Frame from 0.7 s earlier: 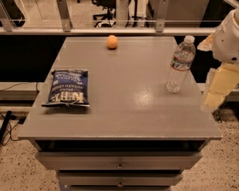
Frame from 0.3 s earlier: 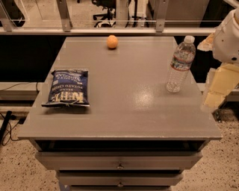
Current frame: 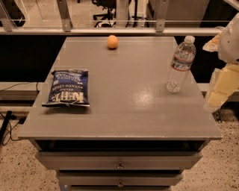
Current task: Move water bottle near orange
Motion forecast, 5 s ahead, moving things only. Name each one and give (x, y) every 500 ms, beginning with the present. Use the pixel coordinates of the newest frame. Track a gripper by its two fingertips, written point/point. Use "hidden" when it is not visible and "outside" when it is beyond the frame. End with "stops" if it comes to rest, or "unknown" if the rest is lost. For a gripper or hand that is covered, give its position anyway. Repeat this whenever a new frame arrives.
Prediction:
clear plastic water bottle: (181, 65) (181, 65) (181, 65) (181, 65) (181, 65) (180, 64) (178, 61) (179, 53) (180, 45) (165, 36) (150, 25)
robot gripper with yellow fingers: (209, 109)/(204, 48) (209, 98)/(215, 48) (202, 92)/(214, 49) (192, 88)/(206, 51) (178, 82)/(192, 51) (167, 74)/(180, 49) (163, 65)/(175, 49) (164, 57)/(176, 41) (165, 49)/(177, 34) (151, 40)/(162, 26) (136, 28)/(145, 17)

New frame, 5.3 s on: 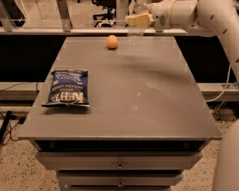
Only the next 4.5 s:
clear plastic water bottle: (139, 18) (134, 19) (129, 22) (126, 25) (126, 27) (126, 29) stops
robot gripper with yellow fingers: (127, 20)/(134, 10) (121, 21)/(129, 12) (117, 23)/(125, 14) (114, 25)/(122, 16) (114, 27)/(122, 18) (114, 29)/(122, 20) (114, 29)/(122, 21) (113, 31)/(122, 20) (112, 36)/(122, 18) (122, 34)/(131, 18)

